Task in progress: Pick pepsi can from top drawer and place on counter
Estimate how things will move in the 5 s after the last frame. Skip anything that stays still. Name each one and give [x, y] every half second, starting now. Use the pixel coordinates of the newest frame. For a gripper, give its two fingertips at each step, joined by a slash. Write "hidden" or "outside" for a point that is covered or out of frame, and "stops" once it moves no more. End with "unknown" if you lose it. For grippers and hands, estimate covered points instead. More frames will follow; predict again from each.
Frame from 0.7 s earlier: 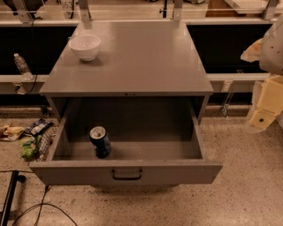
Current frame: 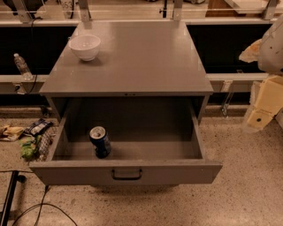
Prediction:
robot gripper: [245, 130]/[239, 58] [217, 131]/[216, 66] [189, 132]/[193, 75] [179, 137]/[182, 80] [169, 142]/[171, 86] [157, 145]/[161, 93] [141, 146]/[152, 100] [127, 146]/[143, 106] [115, 146]/[131, 107] [104, 147]/[120, 108] [98, 150]/[113, 111]

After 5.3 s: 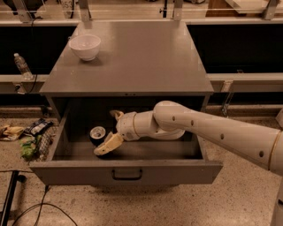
blue pepsi can: [100, 142] [101, 141] [100, 140] [107, 131] [121, 112] [118, 110] [120, 88] [127, 66] [140, 51] [143, 48] [145, 48]
robot gripper: [95, 152]/[111, 113] [92, 147]/[101, 121] [89, 144]/[97, 124] [97, 136]/[104, 115] [111, 117]/[119, 94] [107, 115]/[115, 92] [109, 93]/[117, 69] [116, 69]/[124, 46] [129, 53]/[140, 32] [133, 47]/[144, 29] [136, 50]/[149, 30]

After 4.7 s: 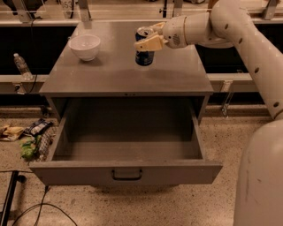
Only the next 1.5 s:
blue pepsi can: [145, 46] [145, 49] [145, 52] [145, 53]
robot gripper: [134, 45]/[145, 29] [136, 52]/[150, 30] [138, 58]/[155, 31] [139, 62]/[159, 32]

